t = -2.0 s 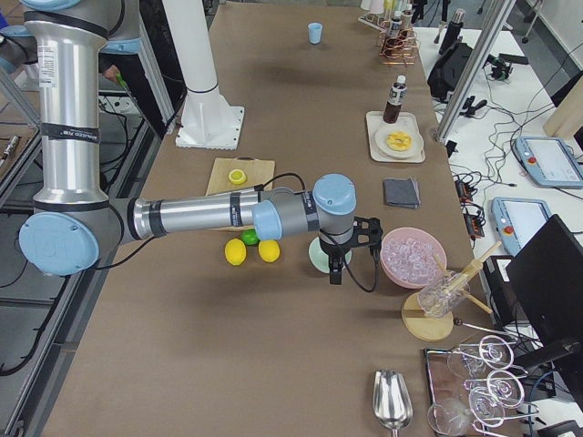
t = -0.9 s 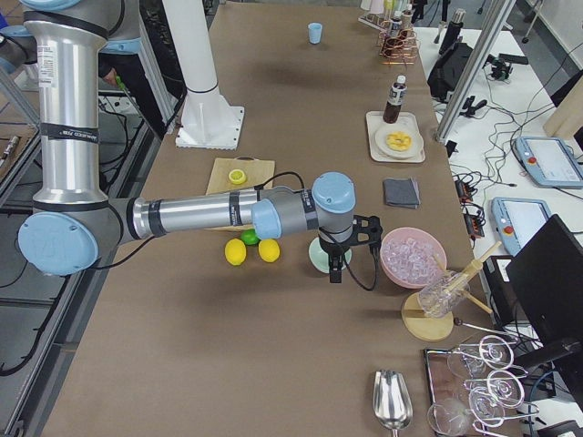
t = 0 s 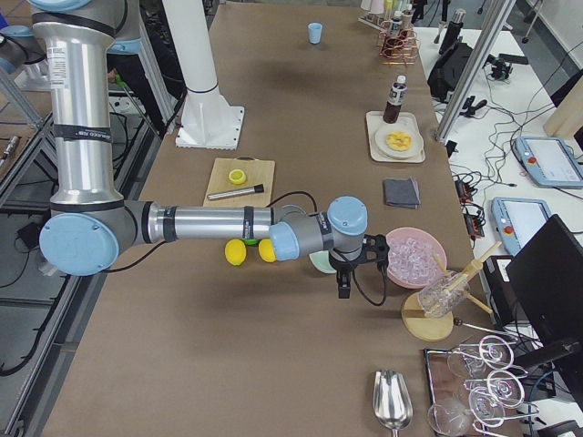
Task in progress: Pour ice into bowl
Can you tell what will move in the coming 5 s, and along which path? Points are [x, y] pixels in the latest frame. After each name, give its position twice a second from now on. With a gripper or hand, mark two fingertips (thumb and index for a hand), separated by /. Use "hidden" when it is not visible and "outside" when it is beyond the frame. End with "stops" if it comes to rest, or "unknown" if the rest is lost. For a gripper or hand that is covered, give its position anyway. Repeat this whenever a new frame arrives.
light green bowl: [329, 254] [329, 254] [329, 254] [329, 254] [330, 249] [331, 244] [332, 238] [337, 206] [342, 169] [345, 136] [336, 119]
robot's left gripper: outside outside/[344, 5] [325, 11]/[340, 17] [316, 18]/[331, 24] [313, 24]/[328, 29] [310, 26]/[325, 31] [310, 33]/[325, 37] [309, 36]/[323, 40] [308, 36]/[322, 40] [306, 35]/[320, 38] [304, 33]/[318, 37]
robot's right gripper: [343, 264]/[344, 293] [348, 255]/[354, 282] [346, 252]/[353, 276] [340, 259]/[346, 283] [335, 263]/[339, 282] [335, 268]/[335, 269] [337, 255]/[337, 256] [343, 214]/[343, 215] [348, 174]/[348, 175] [347, 144]/[347, 145] [332, 124]/[332, 125]

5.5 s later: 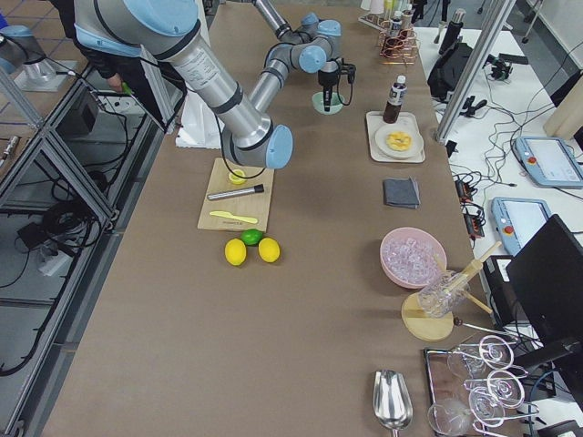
light blue cup: hidden hidden hidden [342, 41] [341, 40] [338, 46] [330, 60] [323, 74] [325, 88] [322, 98] [321, 102]
person's hand: [122, 84]/[118, 91] [121, 84]/[118, 91] [121, 84]/[117, 92] [120, 85]/[116, 92] [120, 85]/[116, 92] [122, 85]/[119, 92] [128, 84]/[125, 91] [133, 84]/[131, 91] [134, 88]/[130, 94] [137, 87]/[132, 91] [138, 85]/[133, 90]
robot's left gripper: [307, 35]/[318, 38] [316, 37]/[326, 40] [325, 38]/[336, 42] [332, 40]/[343, 44] [335, 38]/[347, 42] [332, 44]/[344, 49] [322, 60]/[335, 65] [317, 77]/[330, 80] [321, 91]/[335, 92] [317, 103]/[331, 101] [310, 111]/[325, 109]
robot's right gripper: [328, 110]/[328, 111] [326, 112]/[326, 113] [321, 118]/[321, 119] [332, 108]/[332, 117] [349, 104]/[351, 115] [366, 133]/[370, 147] [374, 183]/[381, 201] [363, 234]/[371, 257] [350, 264]/[356, 291] [347, 275]/[352, 304] [347, 285]/[352, 318]

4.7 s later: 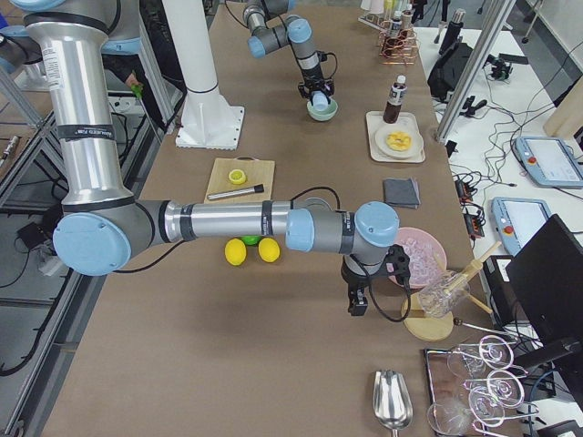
light blue cup: [320, 101] [322, 103] [325, 104] [328, 103] [331, 99] [331, 95] [331, 90] [330, 86] [332, 74] [328, 59] [319, 42]
robot's left gripper: [314, 107]/[328, 105] [311, 112]/[326, 109] [319, 110]/[334, 106] [322, 112]/[336, 107] [327, 109]/[341, 100] [327, 107]/[340, 97] [326, 108]/[338, 98] [324, 97]/[337, 90] [328, 75]/[341, 69] [320, 59]/[333, 58] [311, 42]/[323, 45]
robot's right gripper: [347, 280]/[352, 311] [347, 286]/[352, 319] [350, 284]/[355, 317] [354, 281]/[359, 313] [356, 279]/[361, 311] [356, 278]/[361, 310] [357, 279]/[362, 311] [361, 276]/[366, 308] [367, 268]/[372, 300] [376, 241]/[378, 269] [374, 201]/[374, 223]

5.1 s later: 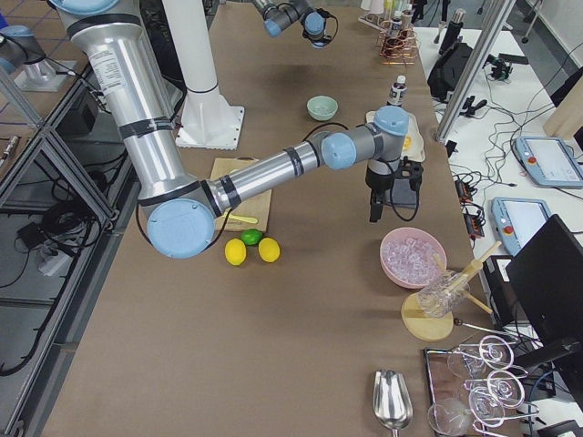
light green bowl: [322, 108] [322, 108] [322, 108] [322, 108] [322, 108] [322, 108] [322, 108] [323, 108] [323, 107] [322, 105] [335, 106]
robot's left gripper: [311, 39]/[323, 42] [308, 29]/[319, 33] [306, 29]/[316, 33] [305, 30]/[316, 35] [306, 33]/[316, 37] [306, 33]/[319, 39] [307, 32]/[321, 39] [307, 28]/[320, 36] [309, 20]/[321, 30] outside/[334, 12] outside
robot's right gripper: [373, 193]/[372, 214] [363, 155]/[361, 172] [343, 125]/[340, 139] [325, 106]/[323, 120] [325, 99]/[323, 110] [331, 104]/[330, 116] [333, 111]/[332, 123] [329, 115]/[328, 122] [324, 114]/[323, 122] [320, 116]/[320, 117] [335, 114]/[335, 114]

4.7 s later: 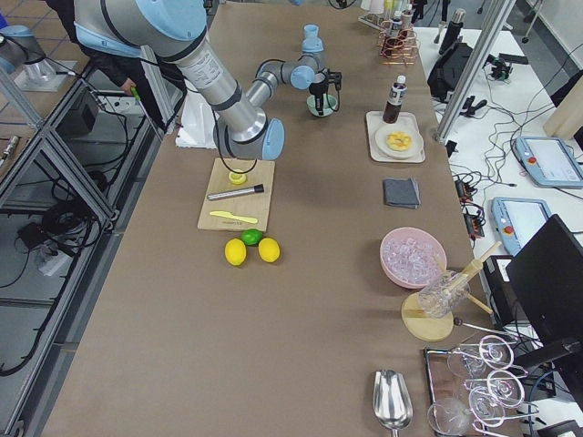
light green bowl: [322, 105] [343, 106] [355, 132] [358, 173] [359, 214] [360, 256] [353, 271] [347, 279] [343, 277] [340, 276] [337, 275]
robot's left gripper: outside/[340, 7] outside outside outside outside outside outside stops
robot's right gripper: [322, 115]/[322, 116] [344, 115]/[344, 116] [360, 137]/[360, 138] [364, 188]/[364, 189] [368, 237]/[369, 238] [369, 278]/[370, 279] [360, 293]/[361, 295] [357, 298]/[357, 299] [353, 295]/[354, 296] [346, 293]/[347, 295] [347, 282]/[353, 296]

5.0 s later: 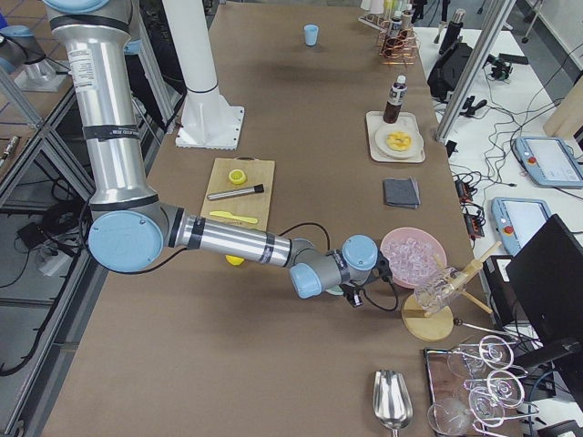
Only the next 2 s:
person's hand: outside outside outside [129, 83]/[124, 89] [137, 74]/[132, 81]
robot's right gripper: [347, 284]/[352, 296] [360, 260]/[371, 288] [367, 251]/[375, 282] [356, 253]/[361, 285] [350, 259]/[353, 291]

